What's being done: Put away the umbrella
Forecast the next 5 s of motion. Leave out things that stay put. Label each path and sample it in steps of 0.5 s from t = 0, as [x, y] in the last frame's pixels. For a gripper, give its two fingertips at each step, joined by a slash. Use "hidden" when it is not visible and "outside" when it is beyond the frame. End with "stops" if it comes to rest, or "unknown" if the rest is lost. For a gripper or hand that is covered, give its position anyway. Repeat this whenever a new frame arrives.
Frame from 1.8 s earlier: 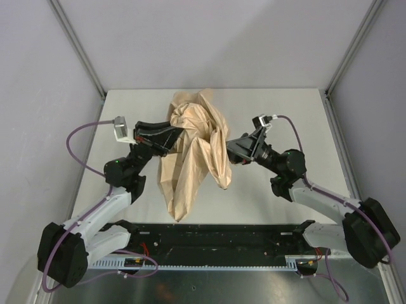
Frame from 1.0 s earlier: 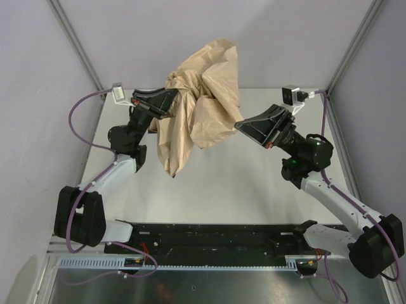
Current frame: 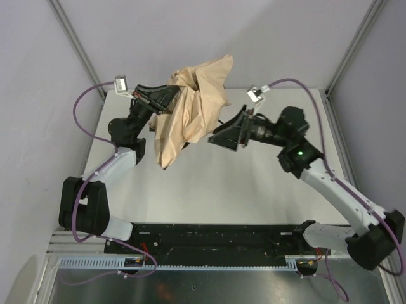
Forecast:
beige folding umbrella: [192, 106] [193, 122] [189, 135] [186, 141] [188, 138] [188, 127] [189, 117] [187, 115] [193, 118] [198, 126] [197, 136]
robot's left gripper: [177, 83]/[178, 83] [183, 92]/[183, 93] [192, 106]/[192, 107] [199, 113]/[199, 114] [202, 113]/[201, 114] [188, 94]/[187, 94] [181, 86]/[180, 86] [179, 86]/[177, 87] [182, 92]/[181, 92] [188, 95]/[187, 95] [194, 101]/[193, 102]
robot's right gripper: [209, 138]/[212, 131] [245, 120]/[252, 112] [213, 126]/[219, 115] [188, 135]/[202, 121] [209, 132]/[225, 118] [235, 137]/[251, 128] [189, 161]/[198, 153] [187, 144]/[189, 142] [197, 130]/[197, 130] [208, 144]/[219, 135] [254, 136]/[270, 129]

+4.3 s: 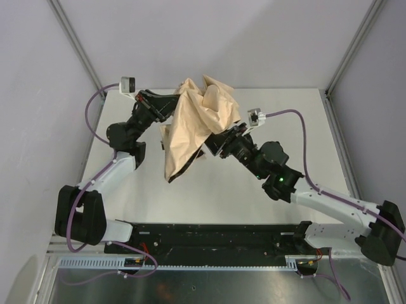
beige folding umbrella: [199, 121] [197, 132] [196, 143] [195, 148] [194, 145] [193, 141] [193, 141] [201, 147] [214, 155] [224, 155] [229, 156]
robot's left gripper: [185, 95]/[184, 95] [192, 96]/[191, 97] [200, 113]/[198, 114] [207, 122]/[206, 124] [209, 121]/[207, 123] [212, 117]/[211, 119] [223, 122]/[222, 123] [228, 122]/[227, 124] [225, 109]/[218, 121] [209, 115]/[219, 123] [222, 148]/[228, 151]
robot's right gripper: [200, 133]/[206, 131] [232, 153]/[246, 142] [247, 131]/[256, 120] [211, 156]/[214, 137] [189, 147]/[202, 130] [200, 139]/[220, 126] [197, 140]/[211, 124] [202, 137]/[206, 130] [217, 154]/[223, 148] [231, 145]/[238, 142] [232, 147]/[239, 145]

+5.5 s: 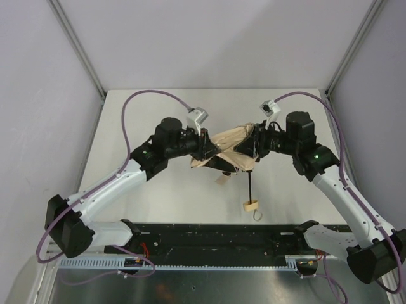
beige folding umbrella: [231, 156] [291, 109] [266, 112] [226, 134] [221, 147] [219, 150] [215, 152] [214, 153] [216, 154] stops
robot's left gripper: [216, 147]/[220, 149] [185, 130]/[204, 137] [174, 139]/[193, 143] [166, 168]/[183, 163] [163, 170]/[179, 164] [177, 178]/[187, 163] [185, 171]/[191, 155] [191, 167]/[196, 153] [192, 161]/[193, 158] [195, 163]/[197, 159] [194, 165]/[197, 160]
robot's right gripper: [235, 147]/[240, 145] [266, 107]/[274, 106] [264, 84]/[271, 80] [210, 164]/[212, 157] [204, 172]/[206, 166] [199, 171]/[202, 167] [195, 173]/[197, 169] [195, 173]/[197, 169] [195, 172]/[197, 168] [201, 171]/[210, 162] [200, 181]/[210, 166]

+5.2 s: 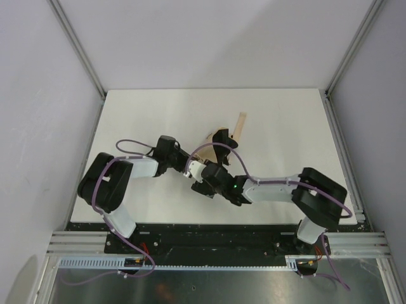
robot's left gripper: [195, 165]/[197, 161] [195, 166]/[197, 161] [194, 163]/[196, 159] [186, 163]/[196, 148] [179, 165]/[187, 149] [185, 167]/[191, 151] [189, 161]/[191, 155] [190, 164]/[193, 157] stops
robot's right gripper: [204, 185]/[212, 171] [201, 176]/[208, 163] [201, 167]/[203, 164] [198, 167]/[201, 164] [194, 166]/[196, 164] [192, 170]/[194, 167] [194, 168]/[196, 165] [195, 171]/[203, 165] [184, 175]/[192, 161] [192, 169]/[197, 160] [193, 167]/[195, 164]

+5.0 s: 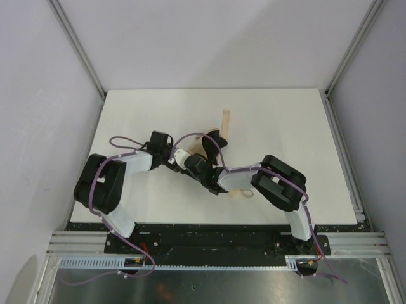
beige folding umbrella: [211, 156] [209, 154] [207, 155] [207, 157] [209, 161] [208, 161] [208, 162] [207, 159] [206, 159] [207, 162] [208, 164]
robot's left gripper: [188, 166]/[191, 160] [177, 160]/[186, 144] [186, 172]/[193, 155] [188, 166]/[190, 158] [190, 165]/[192, 160] [189, 167]/[192, 161] [189, 166]/[191, 161] [179, 170]/[190, 154] [183, 169]/[193, 154] [189, 165]/[191, 162] [191, 166]/[193, 161]
robot's right gripper: [193, 167]/[195, 164] [192, 166]/[194, 163] [191, 167]/[193, 166] [191, 169]/[193, 167] [188, 171]/[199, 164] [188, 175]/[198, 160] [193, 170]/[197, 166] [191, 167]/[194, 164] [189, 172]/[191, 170] stops

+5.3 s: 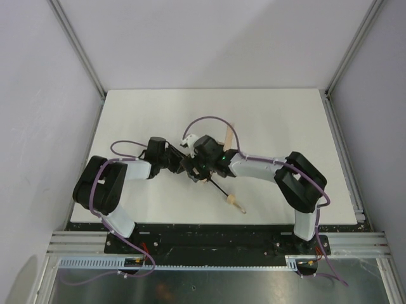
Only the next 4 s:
robot's left gripper: [191, 166]/[193, 161] [190, 164]/[193, 160] [184, 166]/[194, 151] [187, 168]/[195, 156] [191, 166]/[195, 160] [191, 166]/[195, 160] [191, 166]/[195, 159] [184, 164]/[193, 152] [183, 167]/[193, 155]
robot's right gripper: [189, 176]/[201, 164] [196, 170]/[200, 166] [188, 171]/[193, 167] [191, 171]/[193, 169] [192, 171]/[196, 169] [191, 174]/[203, 163] [196, 170]/[201, 165] [191, 170]/[196, 165] [190, 171]/[194, 168]

